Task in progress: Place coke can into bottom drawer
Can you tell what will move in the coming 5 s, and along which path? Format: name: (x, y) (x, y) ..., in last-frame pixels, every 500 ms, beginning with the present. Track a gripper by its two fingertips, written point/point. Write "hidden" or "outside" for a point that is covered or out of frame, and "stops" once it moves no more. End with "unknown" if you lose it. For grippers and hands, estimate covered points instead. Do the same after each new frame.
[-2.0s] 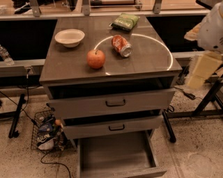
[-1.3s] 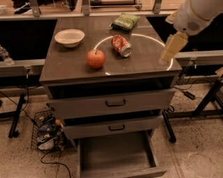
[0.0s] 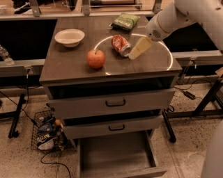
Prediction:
red coke can: (122, 46) (121, 45) (120, 44) (119, 43) (121, 42) (133, 39) (147, 41) (149, 47) (153, 62) (158, 77) (163, 92)
robot gripper with yellow fingers: (131, 58)/(145, 29) (125, 55)/(137, 33) (118, 52)/(128, 37) (115, 50)/(123, 38) (118, 49)/(125, 37) (131, 46)/(138, 32) (146, 49)/(153, 33) (147, 55)/(155, 39) (153, 71)/(159, 54) (159, 87)/(164, 69) (164, 103)/(169, 84)

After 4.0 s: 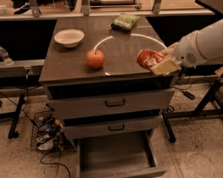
red coke can: (153, 62) (158, 77) (163, 92) (156, 103) (149, 114) (144, 125) (140, 131) (138, 135) (136, 139) (134, 142) (134, 143)
robot gripper with yellow fingers: (153, 71)/(159, 54) (159, 87)/(164, 69) (164, 103)/(169, 84) (157, 113)/(162, 95) (150, 123)/(155, 107) (144, 133)/(148, 118) (140, 139)/(144, 125) (138, 143)/(142, 129) (136, 147)/(140, 134) (134, 149)/(138, 137) (134, 150)/(138, 138)

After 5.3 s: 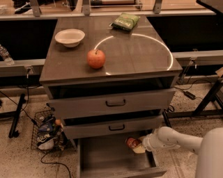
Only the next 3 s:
red coke can: (134, 144) (134, 148) (134, 150) (133, 152) (133, 153) (131, 156) (132, 154)
robot gripper with yellow fingers: (134, 151)/(138, 139) (134, 154)/(138, 143) (134, 156)/(138, 145) (133, 159)/(137, 147) (131, 161)/(138, 147) (138, 164)/(146, 142) (147, 162)/(157, 137)

